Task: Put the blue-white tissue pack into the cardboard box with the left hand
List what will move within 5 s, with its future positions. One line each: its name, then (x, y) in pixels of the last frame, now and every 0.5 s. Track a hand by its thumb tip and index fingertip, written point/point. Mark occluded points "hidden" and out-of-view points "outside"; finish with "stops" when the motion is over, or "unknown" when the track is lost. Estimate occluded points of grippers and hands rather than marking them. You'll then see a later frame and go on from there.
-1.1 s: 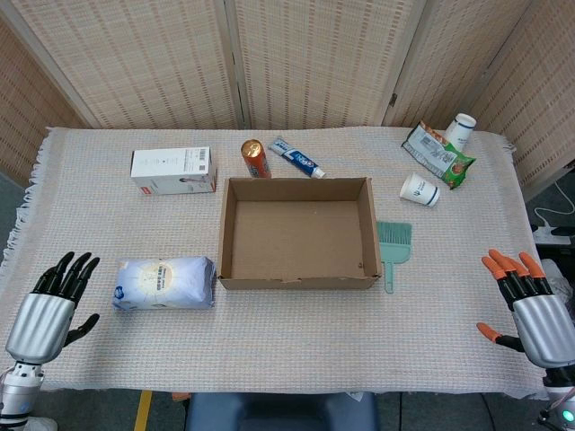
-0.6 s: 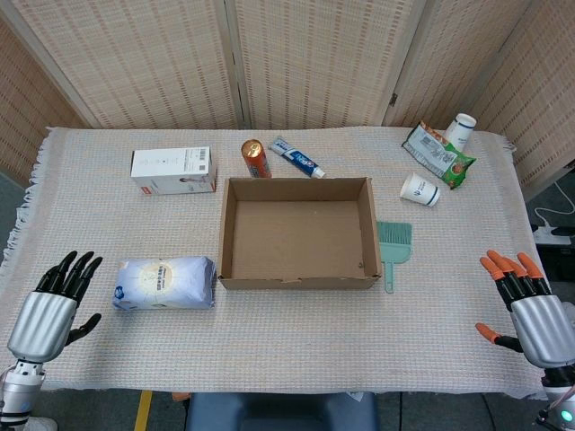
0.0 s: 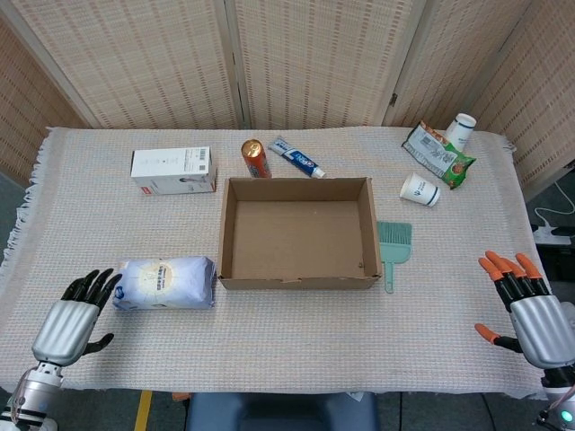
blue-white tissue pack: (164, 283) (164, 283) (164, 283) (164, 283) (164, 283) (164, 283) (158, 283) (137, 272) (147, 245) (222, 217) (293, 231)
left robot hand: (112, 335)/(120, 275) (137, 327)/(147, 268) (155, 319)/(168, 262) (159, 310)/(172, 255) (159, 306)/(171, 253) (156, 306)/(167, 257) (149, 305)/(158, 262) (125, 296)/(136, 251) (133, 270)/(146, 222) (205, 245)/(220, 192) (277, 254)/(297, 206)
right robot hand: (475, 325)/(480, 260) (477, 324)/(482, 259) (480, 322)/(485, 255) (481, 320)/(487, 253) (481, 320)/(486, 253) (482, 321)/(487, 253) (482, 321)/(489, 253) (482, 321)/(489, 253) (482, 321)/(489, 253) (486, 317)/(495, 250) (491, 314)/(501, 246)

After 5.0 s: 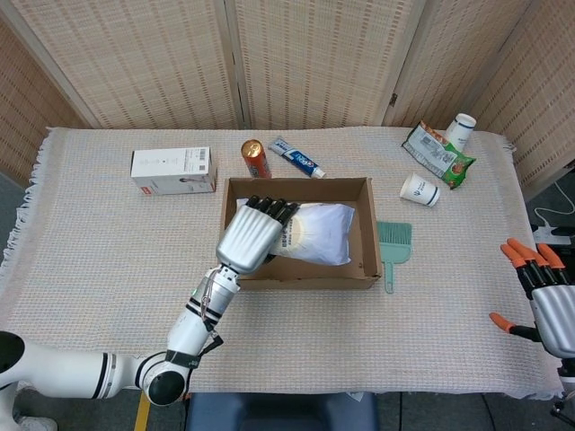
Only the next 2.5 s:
left robot hand: (277, 254)/(297, 206) (289, 249)/(309, 204) (284, 242)/(304, 197) (272, 236)/(295, 182) (208, 235)/(225, 177) (119, 268)/(128, 211)
right robot hand: (491, 314)/(501, 246) (494, 311)/(507, 243) (495, 311)/(508, 242) (495, 311)/(508, 243) (491, 316)/(502, 248) (482, 321)/(489, 254)

